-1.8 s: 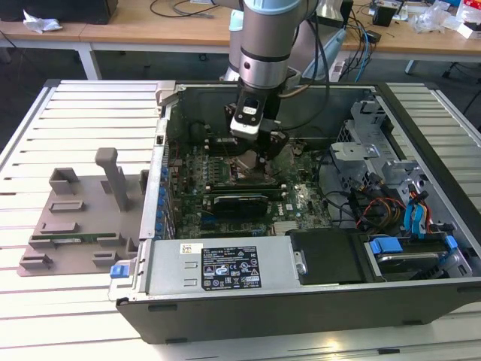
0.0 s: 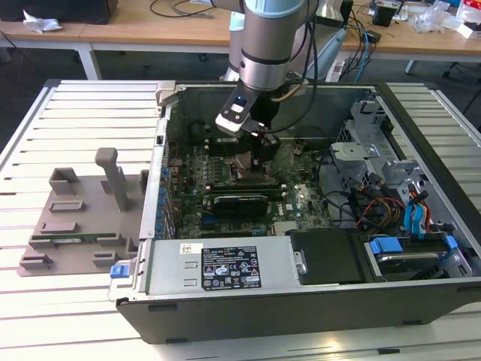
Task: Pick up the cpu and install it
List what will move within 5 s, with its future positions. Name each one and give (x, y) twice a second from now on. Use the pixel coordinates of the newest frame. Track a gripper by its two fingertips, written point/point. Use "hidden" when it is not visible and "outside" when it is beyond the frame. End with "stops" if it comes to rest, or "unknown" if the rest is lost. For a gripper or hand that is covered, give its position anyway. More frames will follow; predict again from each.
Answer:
gripper: (253, 170)/(243, 156) (252, 170)/(243, 156) (250, 171)/(244, 156) (249, 171)/(244, 156) (248, 172)/(245, 156) (248, 173)/(246, 157) (250, 176)/(247, 161) stops

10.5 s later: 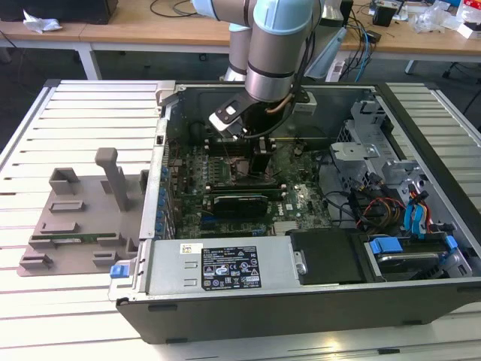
gripper: (252, 177)/(250, 159) (252, 173)/(250, 160) (249, 166)/(249, 165) (249, 168)/(249, 168) (250, 169)/(250, 169) (255, 169)/(255, 169) (256, 165)/(256, 164) (257, 154)/(257, 154) (259, 144)/(259, 144) stops

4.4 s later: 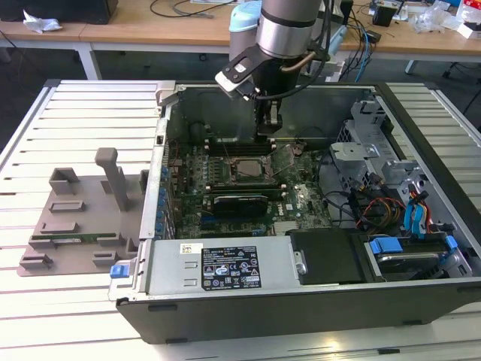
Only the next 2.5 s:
gripper: (259, 142)/(259, 142) (259, 142)/(259, 141) (265, 142)/(265, 142) (282, 143)/(282, 143) (303, 149)/(303, 149) (302, 154)/(302, 154)

